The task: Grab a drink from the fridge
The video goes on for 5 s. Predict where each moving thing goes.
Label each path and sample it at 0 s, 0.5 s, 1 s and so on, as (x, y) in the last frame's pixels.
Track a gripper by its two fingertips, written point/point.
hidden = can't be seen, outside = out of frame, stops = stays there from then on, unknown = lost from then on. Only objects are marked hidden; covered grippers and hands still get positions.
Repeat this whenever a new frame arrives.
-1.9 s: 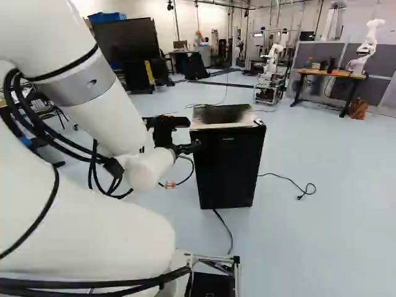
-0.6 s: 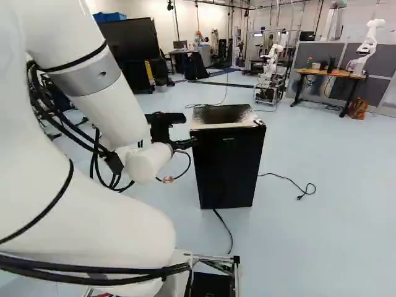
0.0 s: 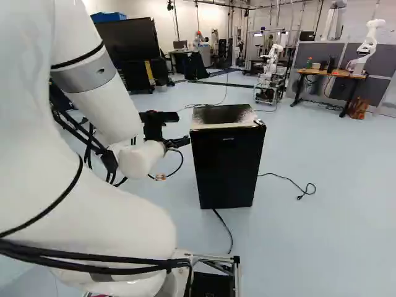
black gripper with orange fingertips: (189, 138)/(158, 130) (185, 137)/(154, 129) (184, 137)/(155, 130) (183, 137)/(155, 131) (182, 137)/(156, 132) (180, 141)/(157, 134) (179, 143)/(159, 135) (181, 145)/(163, 137) (184, 146)/(168, 137) (188, 147)/(173, 136) (192, 147)/(178, 136)

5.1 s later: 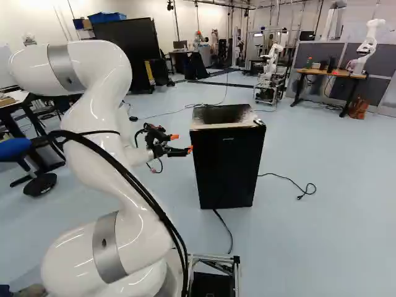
black mini fridge door: (227, 168) (227, 168) (227, 168) (227, 168) (227, 168) (227, 169) (228, 170) (228, 171) (228, 172) (228, 173) (231, 176)
black gripper with orange fingertips: (192, 147)/(179, 136) (196, 146)/(182, 135) (199, 147)/(185, 135) (201, 147)/(188, 135) (203, 146)/(189, 134) (204, 147)/(190, 135) (205, 149)/(192, 136) (205, 151)/(192, 138) (205, 154)/(192, 140) (205, 157)/(192, 142) (209, 165)/(199, 147)

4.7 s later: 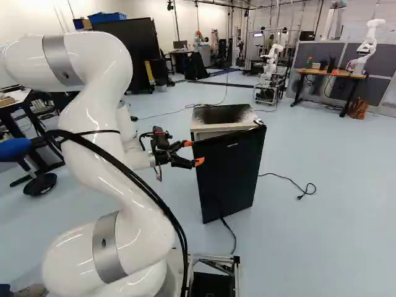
black mini fridge door: (228, 174) (232, 178) (238, 183) (243, 186) (247, 188) (250, 190) (254, 191) (257, 191) (264, 193) (276, 194) (285, 193)
black gripper with orange fingertips: (205, 158)/(192, 143) (212, 170)/(204, 150) (218, 185)/(217, 160) (226, 201)/(233, 173) (231, 204)/(242, 175) (237, 204)/(251, 175) (243, 202)/(259, 174) (249, 194)/(263, 167) (257, 184)/(269, 158) (268, 178)/(281, 154) (277, 177)/(291, 152)

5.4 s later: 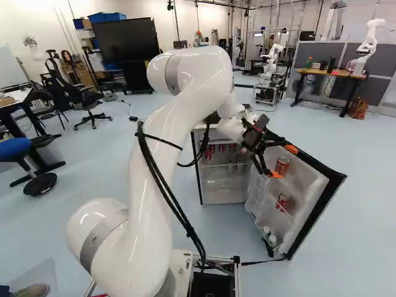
black gripper with orange fingertips: (282, 177)/(298, 153) (284, 174)/(291, 149) (286, 172)/(285, 146) (284, 165)/(275, 142) (281, 157)/(264, 137) (274, 152)/(253, 134) (266, 147)/(241, 131) (258, 142)/(229, 129) (244, 139)/(213, 129) (230, 140)/(199, 133) (223, 145)/(192, 138)

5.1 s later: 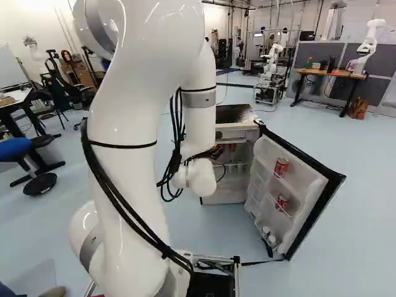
black gripper with orange fingertips: (222, 145)/(191, 139) (223, 151)/(194, 146) (226, 157)/(199, 153) (228, 162)/(202, 157) (229, 165)/(204, 161) (228, 167)/(205, 163) (227, 169)/(205, 166) (226, 169)/(205, 166) (225, 166)/(205, 166) (223, 164)/(204, 164) (221, 161)/(203, 162)

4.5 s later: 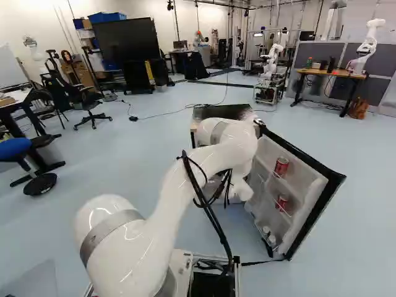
black gripper with orange fingertips: (223, 164)/(204, 164) (221, 161)/(203, 162) (220, 159)/(202, 160) (219, 158)/(201, 158) (218, 156)/(200, 157) (217, 155)/(200, 156) (217, 154)/(200, 155) (215, 154)/(202, 154) (214, 154)/(203, 154) (213, 154)/(204, 154) (213, 151)/(205, 151)

